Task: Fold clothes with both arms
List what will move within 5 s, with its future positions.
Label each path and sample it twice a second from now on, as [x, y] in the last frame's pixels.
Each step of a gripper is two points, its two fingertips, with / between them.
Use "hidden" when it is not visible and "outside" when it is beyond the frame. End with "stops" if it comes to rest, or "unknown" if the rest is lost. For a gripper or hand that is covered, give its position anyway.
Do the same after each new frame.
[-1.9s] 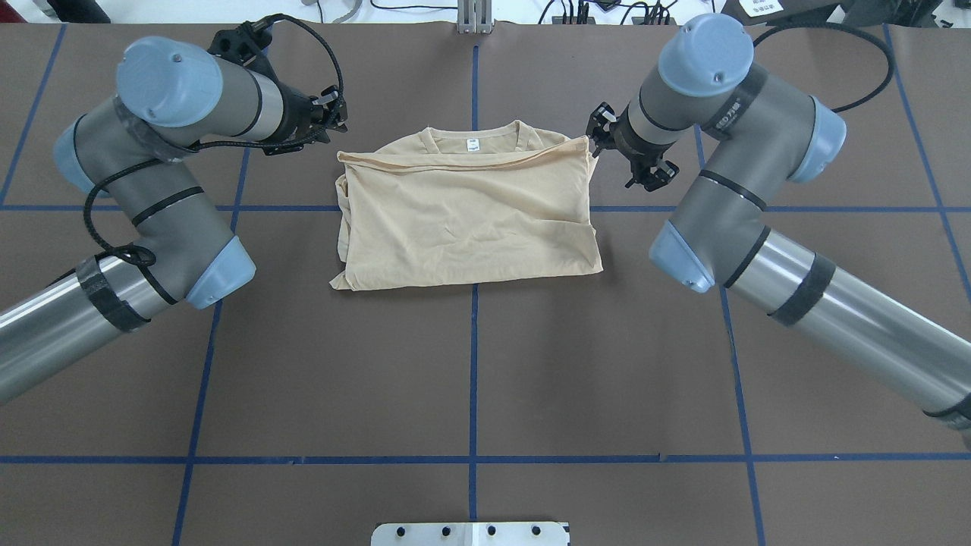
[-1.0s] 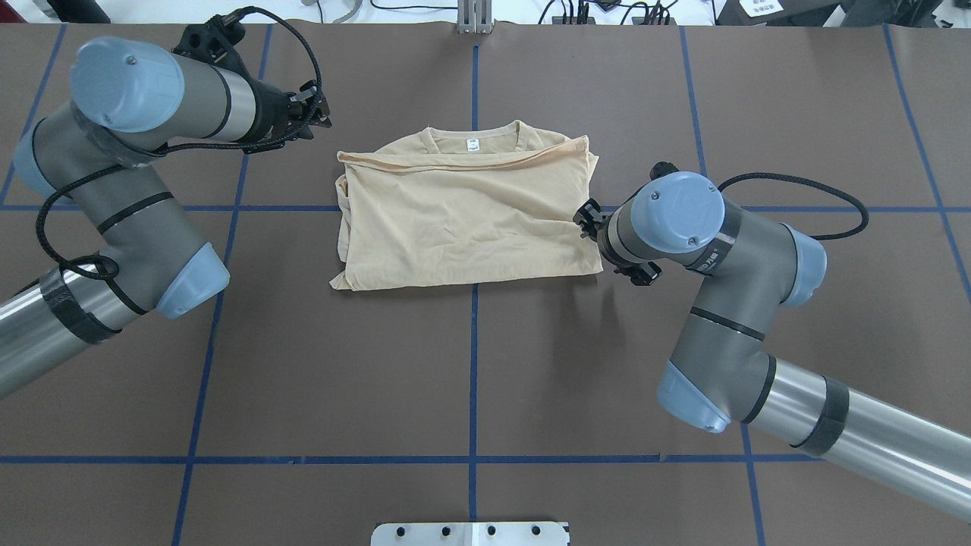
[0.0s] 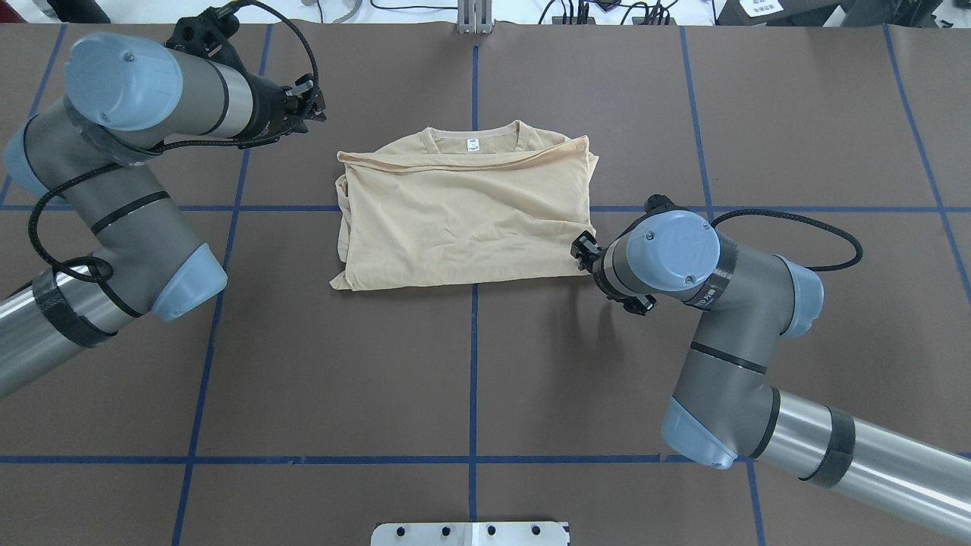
cream T-shirt: [467, 209] [467, 209] [467, 209] [467, 209] [467, 209] [496, 255] [520, 294] stops
robot's left gripper: [305, 125]/[322, 114] [301, 122]/[318, 111] [297, 119]/[314, 108] [291, 121]/[308, 111] [293, 121]/[310, 110] [293, 122]/[310, 111] [310, 139]/[327, 127] [332, 210]/[354, 197] [347, 291]/[373, 279] [354, 306]/[378, 296] [361, 308]/[381, 299]
robot's right gripper: [584, 266]/[611, 293] [584, 261]/[605, 282] [579, 254]/[599, 275] [587, 259]/[588, 260] [588, 270]/[588, 271] [589, 385]/[590, 385] [588, 479]/[600, 492] [580, 409]/[627, 461] [605, 274]/[650, 325] [609, 259]/[653, 308] [610, 259]/[653, 307]

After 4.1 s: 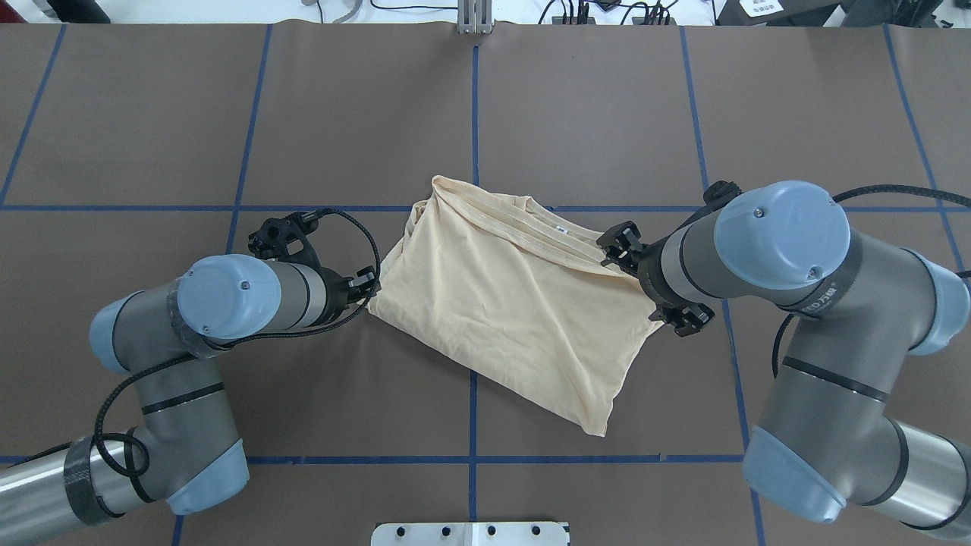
cream T-shirt: [520, 294] [520, 294] [520, 294] [516, 292] [489, 276] [461, 260] [450, 251] [443, 243] stops
robot's left gripper: [348, 300]/[374, 289] [356, 306]/[380, 296] [363, 309]/[381, 301] [376, 308]/[377, 308] [357, 268]/[357, 268] [338, 178]/[339, 178] [345, 128]/[352, 127] [332, 119]/[353, 115] [300, 135]/[322, 130] stops
robot's right gripper: [607, 264]/[652, 313] [609, 259]/[653, 308] [610, 259]/[653, 307] [610, 259]/[653, 308] [611, 258]/[655, 306] [618, 245]/[661, 295] [611, 229]/[652, 279] [568, 218]/[608, 265] [518, 261]/[557, 305] [510, 292]/[548, 329] [511, 296]/[542, 326]

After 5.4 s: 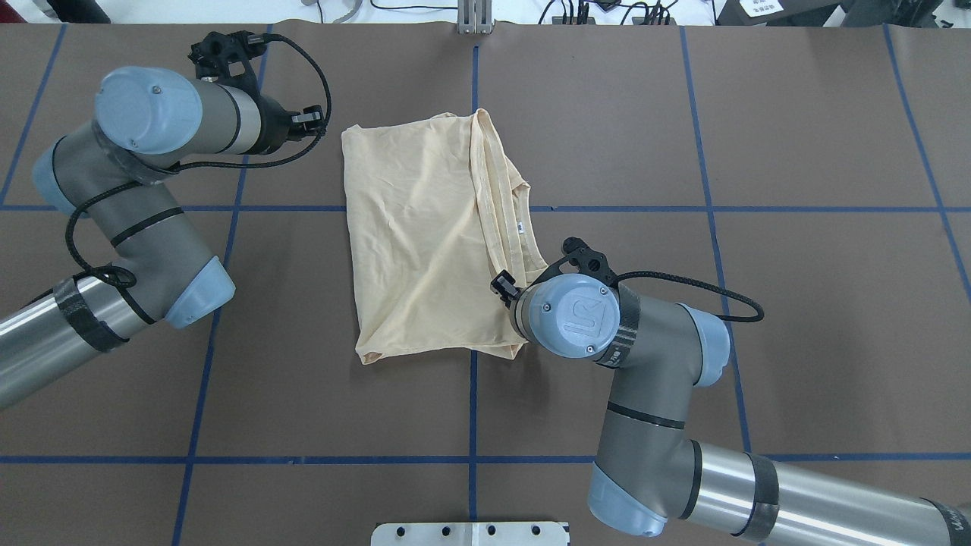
cream T-shirt: [440, 240] [440, 240] [440, 240] [440, 240] [443, 241] [458, 263] [472, 282] stops
robot's left gripper: [301, 134]/[323, 129] [301, 133]/[323, 129] [303, 132]/[325, 127] [303, 131]/[325, 126] [306, 140]/[328, 132] [340, 213]/[358, 194] [361, 332]/[379, 312] [382, 394]/[400, 374] [388, 408]/[406, 389] [397, 407]/[403, 399] [400, 395]/[401, 394]
robot's right gripper: [508, 299]/[537, 328] [508, 299]/[536, 329] [508, 300]/[533, 327] [518, 313]/[519, 314] [528, 312]/[529, 313] [542, 340]/[543, 341] [554, 362]/[554, 363] stops

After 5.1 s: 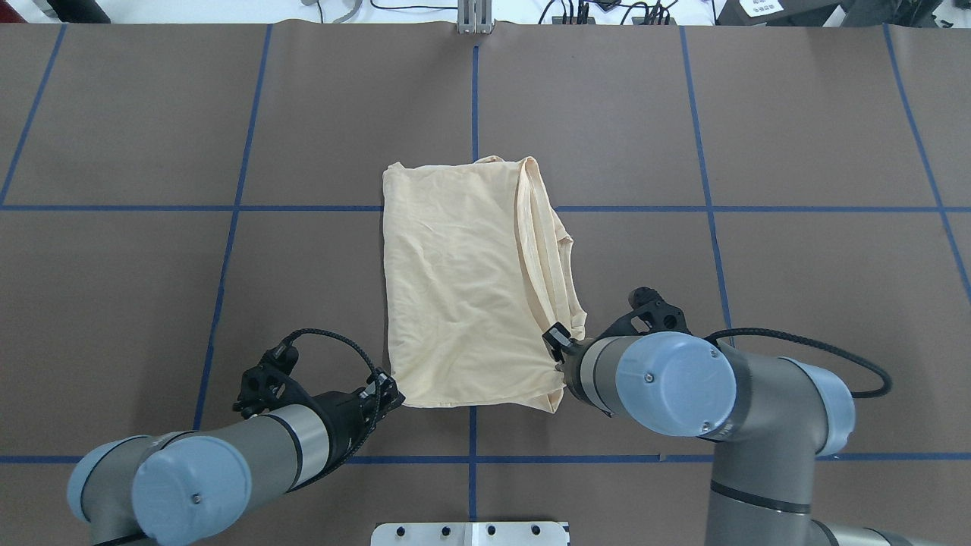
cream T-shirt: [478, 288] [486, 320] [492, 328] [493, 296] [493, 290] [492, 282] stops
robot's left gripper: [399, 397]/[399, 396] [391, 424]/[392, 423] [402, 382]/[402, 381] [402, 277]/[402, 276] [399, 238]/[399, 237] [398, 210]/[400, 209] [365, 176]/[387, 155] [356, 163]/[379, 144] [336, 155]/[346, 148] [330, 148]/[335, 145] [327, 149]/[333, 145]
robot's right gripper: [564, 367]/[565, 369] [582, 399]/[583, 401] [591, 357]/[592, 359] [581, 276]/[581, 278] [569, 254]/[570, 255] [554, 220]/[555, 222] [536, 150]/[554, 181] [515, 154]/[545, 202] [504, 226]/[513, 239] [505, 258]/[505, 258] [520, 189]/[520, 189]

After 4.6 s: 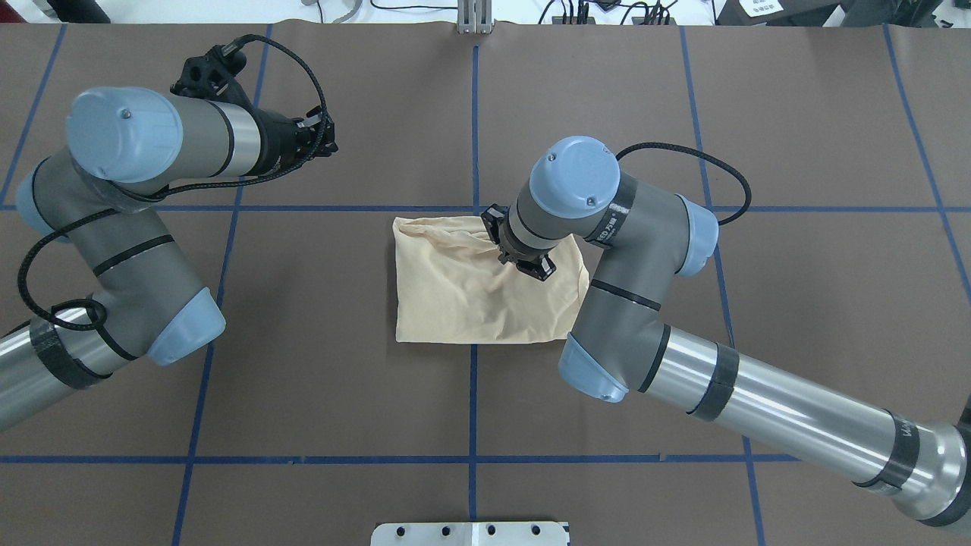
robot's left gripper: [329, 148]/[335, 144] [326, 149]/[332, 145] [303, 160]/[310, 156] [209, 162]/[221, 161] [44, 154]/[67, 161] outside outside outside outside outside outside
robot's right gripper: [505, 250]/[505, 250] [525, 181]/[525, 181] [598, 146]/[598, 146] [740, 137]/[740, 137] [887, 150]/[907, 156] outside outside outside outside stops

